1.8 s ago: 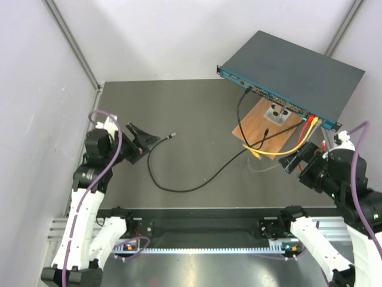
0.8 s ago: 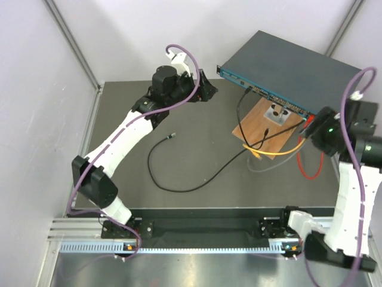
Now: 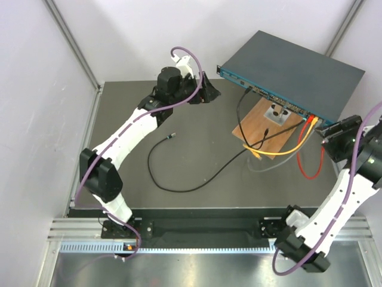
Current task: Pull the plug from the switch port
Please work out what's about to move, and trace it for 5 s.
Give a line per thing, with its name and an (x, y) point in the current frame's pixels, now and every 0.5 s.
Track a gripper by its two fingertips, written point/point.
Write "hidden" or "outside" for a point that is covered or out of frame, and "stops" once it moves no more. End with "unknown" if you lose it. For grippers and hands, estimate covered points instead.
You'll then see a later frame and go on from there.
robot's left gripper: (206, 94)/(220, 93) (197, 101)/(212, 105) (186, 107)/(201, 114) (187, 111)/(202, 119) (187, 112)/(202, 121) (187, 112)/(202, 121) (187, 113)/(202, 121) (187, 114)/(201, 122) (187, 114)/(201, 123) stops
robot's right gripper: (318, 129)/(323, 143) (317, 124)/(318, 133) (319, 126)/(320, 134) (324, 119)/(323, 128) (325, 119)/(324, 125) (324, 120)/(323, 125) (325, 119)/(324, 123) (324, 120)/(323, 125) (323, 119)/(322, 123) (323, 120)/(321, 125) (332, 119)/(330, 126)

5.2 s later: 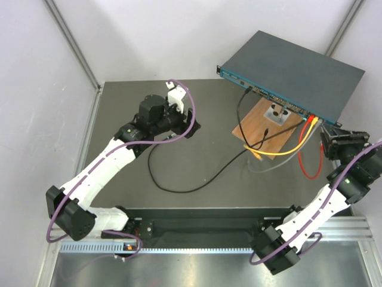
gray ethernet cable: (286, 160) (286, 160) (286, 160) (286, 160) (287, 160) (288, 161) (288, 161) (288, 161) (289, 164) (290, 167) (298, 165)
robot's left gripper: (187, 117)/(200, 125) (187, 117)/(200, 125) (186, 117)/(199, 124) (186, 117)/(199, 124) (186, 117)/(199, 124) (186, 117)/(199, 124) (186, 116)/(198, 124) (186, 116)/(198, 124) (185, 116)/(198, 124) (184, 115)/(197, 123) (185, 101)/(201, 107)
robot's right gripper: (325, 125)/(324, 132) (316, 119)/(315, 126) (324, 119)/(322, 126) (324, 119)/(322, 125) (320, 118)/(319, 120) (322, 119)/(320, 123) (323, 119)/(322, 121) (322, 121)/(322, 121) (321, 126)/(321, 126) (324, 135)/(324, 135) (314, 124)/(314, 124)

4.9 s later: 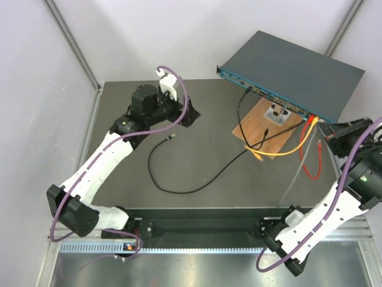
gray ethernet cable: (300, 166) (288, 161) (279, 144) (271, 131) (209, 118) (154, 125) (138, 137) (139, 144) (138, 147) stops
robot's left gripper: (183, 106)/(199, 113) (226, 96)/(234, 102) (266, 124)/(275, 131) (280, 138)/(281, 139) (220, 121)/(220, 121) (148, 108)/(148, 108) (142, 128)/(142, 128) (134, 128)/(152, 124) (155, 120)/(169, 115) (170, 123)/(181, 119) (172, 122)/(182, 118)
robot's right gripper: (321, 125)/(321, 125) (302, 115)/(302, 115) (292, 91)/(292, 91) (286, 79)/(286, 79) (284, 84)/(288, 100) (273, 111)/(283, 126) (276, 101)/(287, 118) (289, 108)/(300, 123) (311, 128)/(316, 139) (316, 120)/(318, 128) (318, 119)/(319, 125)

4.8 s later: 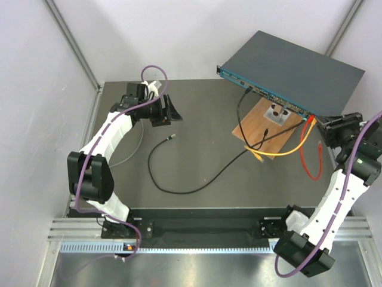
robot's right gripper: (318, 117)/(320, 124) (318, 118)/(319, 124) (319, 117)/(319, 124) (319, 117)/(319, 122) (319, 118)/(318, 120) (318, 120)/(318, 120) (316, 122)/(316, 122) (317, 124)/(317, 124) (309, 132)/(309, 132) (327, 122)/(327, 127) (321, 126)/(322, 134)

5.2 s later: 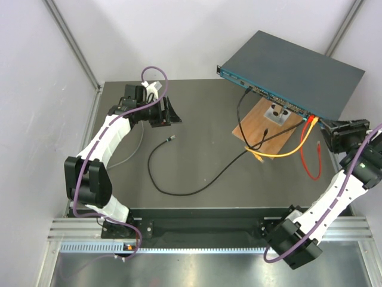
robot's right gripper: (323, 120)/(323, 129) (318, 116)/(318, 122) (318, 117)/(318, 119) (314, 117)/(314, 119) (316, 117)/(315, 120) (317, 117)/(316, 120) (319, 118)/(319, 120) (318, 117)/(317, 118) (317, 121)/(317, 122) (317, 122)/(318, 123) (314, 129)/(314, 130)

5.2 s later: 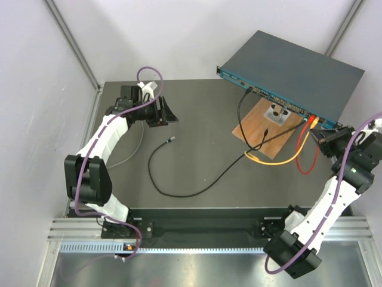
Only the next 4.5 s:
yellow ethernet cable: (282, 160) (282, 160) (281, 157) (283, 149) (286, 138) (274, 131) (269, 129) (225, 104) (164, 96) (120, 115)
robot's left gripper: (168, 123)/(178, 120) (168, 123)/(178, 120) (169, 124)/(178, 120) (169, 124)/(178, 121) (176, 114)/(185, 109) (226, 81)/(237, 93) (262, 131)/(274, 150) (246, 122)/(246, 122) (142, 92)/(142, 92) (128, 108)/(128, 108)
robot's right gripper: (311, 131)/(311, 131) (313, 127)/(314, 133) (309, 130)/(309, 131) (301, 146)/(301, 146) (328, 105)/(328, 105) (283, 108)/(283, 108) (278, 98)/(278, 98) (276, 93)/(277, 103) (275, 95)/(277, 107) (272, 100)/(275, 112)

